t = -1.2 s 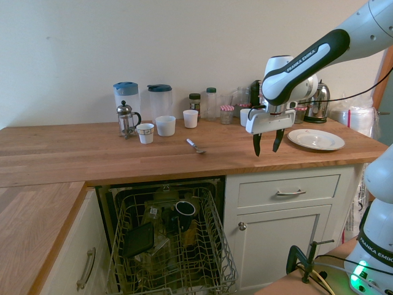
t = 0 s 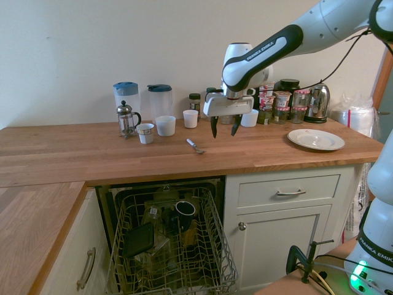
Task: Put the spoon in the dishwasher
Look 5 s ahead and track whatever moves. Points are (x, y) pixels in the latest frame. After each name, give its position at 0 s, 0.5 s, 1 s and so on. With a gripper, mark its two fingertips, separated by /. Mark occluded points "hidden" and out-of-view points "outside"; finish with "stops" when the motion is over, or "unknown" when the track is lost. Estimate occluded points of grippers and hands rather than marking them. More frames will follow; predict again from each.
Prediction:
white-handled spoon: (195, 146) (195, 146) (195, 146) (195, 146) (195, 146) (195, 146) (194, 143) (193, 140) (191, 136) (194, 140) (196, 143)
robot gripper: (215, 138)/(233, 136) (196, 144)/(213, 142) (190, 148)/(207, 145) (191, 150)/(208, 147) (192, 151)/(206, 149) (193, 151)/(203, 149) (192, 147)/(200, 145) (191, 141)/(197, 141) (190, 136)/(193, 136) (193, 140)/(196, 140) (195, 144)/(199, 144)

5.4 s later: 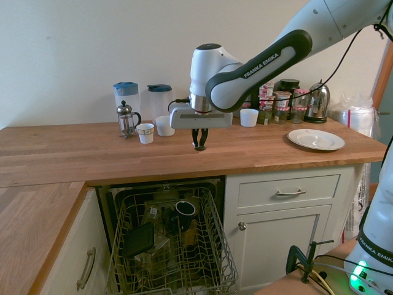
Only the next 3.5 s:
white-handled spoon: (198, 146) (200, 177) (200, 205) (197, 228) (196, 245) (199, 255) (195, 266) (192, 272)
robot gripper: (197, 147)/(201, 147) (198, 179)/(202, 178) (198, 206)/(202, 206) (195, 227)/(199, 227) (194, 243)/(198, 243) (196, 254)/(202, 253) (189, 255)/(210, 251) (184, 254)/(215, 249)

